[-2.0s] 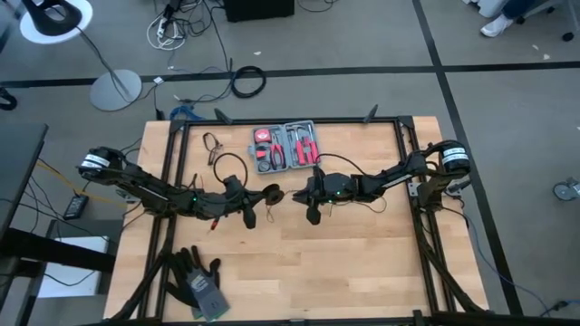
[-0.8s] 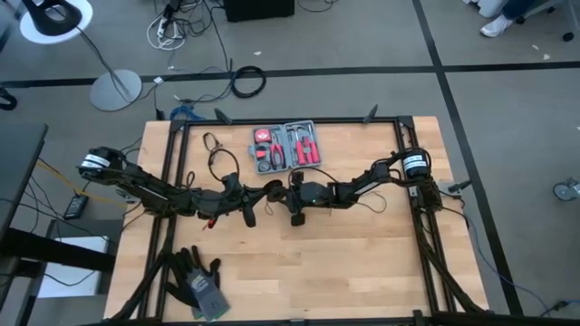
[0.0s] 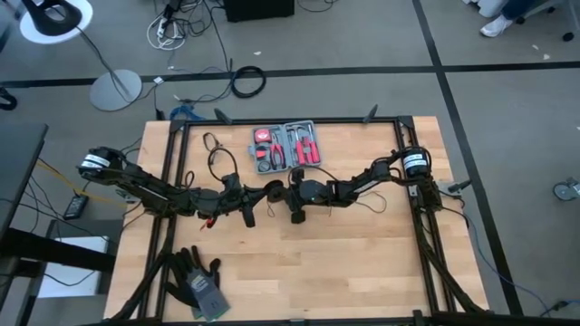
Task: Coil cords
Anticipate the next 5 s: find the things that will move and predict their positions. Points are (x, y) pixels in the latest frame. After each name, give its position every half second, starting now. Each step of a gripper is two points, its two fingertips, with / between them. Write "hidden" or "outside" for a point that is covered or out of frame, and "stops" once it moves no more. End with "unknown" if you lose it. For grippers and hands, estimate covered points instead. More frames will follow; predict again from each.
black spool: (275, 191) (275, 192) (274, 194) (273, 195) (276, 186) (282, 175) (291, 168) (286, 176) (282, 181) (279, 186) (277, 190)
thin cord: (329, 200) (333, 201) (337, 202) (339, 195) (338, 191) (337, 190) (335, 196) stops
robot's left gripper: (269, 190)/(269, 190) (268, 191)/(268, 191) (267, 193)/(267, 193) (267, 195)/(267, 195) (267, 185)/(267, 185) (276, 174)/(276, 174) (283, 168)/(283, 168) (279, 172)/(279, 172) (275, 187)/(275, 187) (269, 184)/(269, 184) (271, 190)/(271, 190)
robot's right gripper: (279, 196)/(279, 192) (290, 193)/(291, 193) (318, 184)/(318, 184) (322, 168)/(322, 168) (307, 167)/(307, 167) (292, 174)/(292, 174) (285, 188)/(285, 188) (297, 186)/(297, 186) (299, 183)/(300, 182) (294, 181)/(294, 180) (317, 189)/(317, 188)

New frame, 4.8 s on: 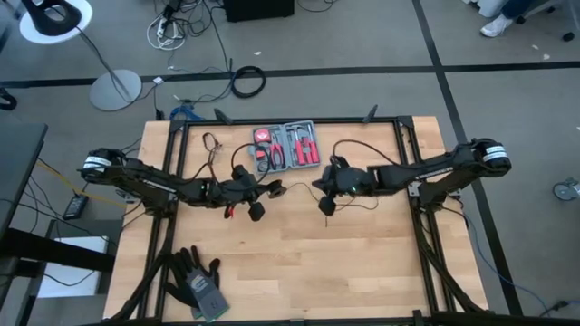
robot's right gripper: (312, 184)/(312, 184) (312, 189)/(313, 188) (306, 189)/(310, 183) (307, 189)/(307, 189) (312, 178)/(312, 178) (284, 185)/(284, 185) (278, 199)/(278, 199) (290, 198)/(290, 198) (294, 198)/(294, 198) (296, 200)/(297, 197) (305, 212)/(306, 208)

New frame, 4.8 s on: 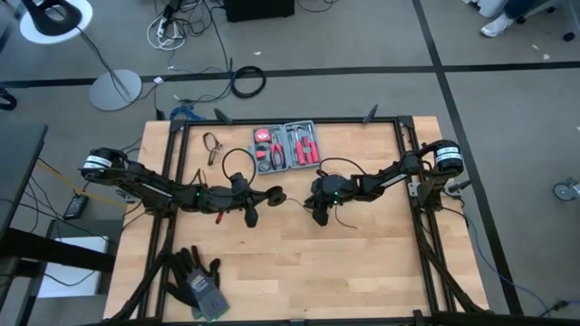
robot's right gripper: (304, 206)/(305, 203) (307, 213)/(308, 209) (310, 207)/(310, 207) (319, 194)/(319, 194) (310, 209)/(310, 208) (307, 214)/(308, 209) (312, 211)/(312, 209) (307, 211)/(308, 209) (307, 210)/(309, 205) stops

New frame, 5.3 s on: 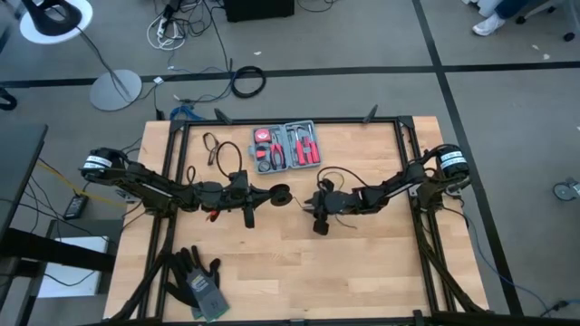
black spool: (280, 195) (280, 196) (280, 197) (278, 193) (275, 189) (273, 184) (271, 179) (271, 181) (272, 182) stops
robot's left gripper: (274, 194)/(274, 194) (274, 194)/(274, 194) (274, 195)/(274, 195) (270, 196)/(270, 196) (269, 186)/(269, 186) (270, 185)/(270, 185) (265, 181)/(265, 181) (265, 180)/(265, 180) (266, 182)/(266, 182) stops
robot's right gripper: (303, 210)/(304, 203) (297, 211)/(299, 206) (309, 203)/(309, 203) (299, 186)/(299, 186) (272, 204)/(272, 204) (273, 212)/(273, 208) (279, 214)/(280, 210) (277, 208)/(278, 205) (285, 209)/(286, 205) (305, 213)/(307, 205) (332, 197)/(336, 189)

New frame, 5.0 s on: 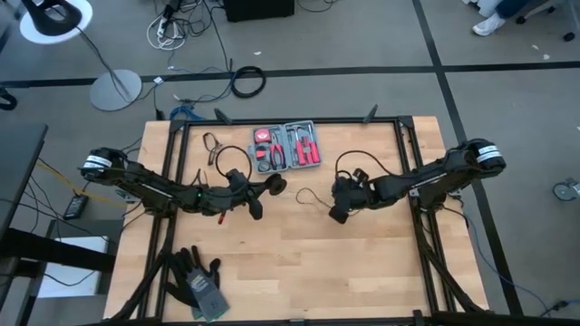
robot's left gripper: (269, 184)/(269, 184) (270, 184)/(270, 184) (271, 183)/(271, 183) (271, 182)/(271, 182) (274, 187)/(274, 187) (272, 196)/(272, 196) (270, 189)/(270, 189) (270, 184)/(270, 184) (268, 188)/(268, 188) stops
robot's right gripper: (332, 197)/(336, 189) (315, 211)/(318, 204) (297, 230)/(299, 222) (299, 232)/(300, 225) (307, 218)/(307, 218) (315, 184)/(315, 184) (279, 192)/(279, 192) (277, 206)/(277, 206) (290, 209)/(290, 207) (298, 212)/(300, 207) (296, 214)/(296, 206)

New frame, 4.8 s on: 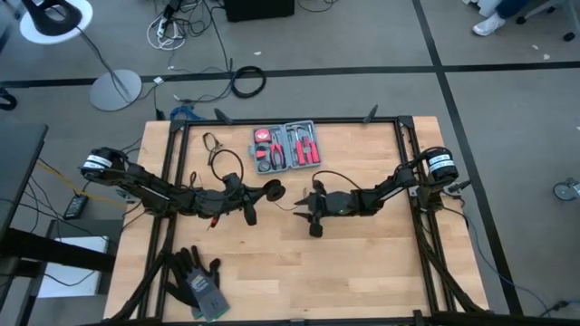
black spool: (274, 190) (275, 191) (275, 192) (275, 192) (276, 194) (276, 195) (276, 195) (276, 195) (276, 196) (276, 199) (276, 202)
thin cord: (314, 204) (314, 204) (313, 205) (312, 207) (313, 207) (313, 207) (312, 207) (311, 206) (313, 201) (313, 188) (307, 176)
robot's right gripper: (294, 213)/(294, 205) (298, 212)/(298, 204) (287, 219)/(287, 210) (309, 213)/(310, 205) (322, 203)/(326, 195) (305, 209)/(306, 201) (296, 209)/(294, 201) (297, 201)/(296, 195) (303, 188)/(303, 188) (314, 167)/(314, 167) (288, 155)/(288, 155)

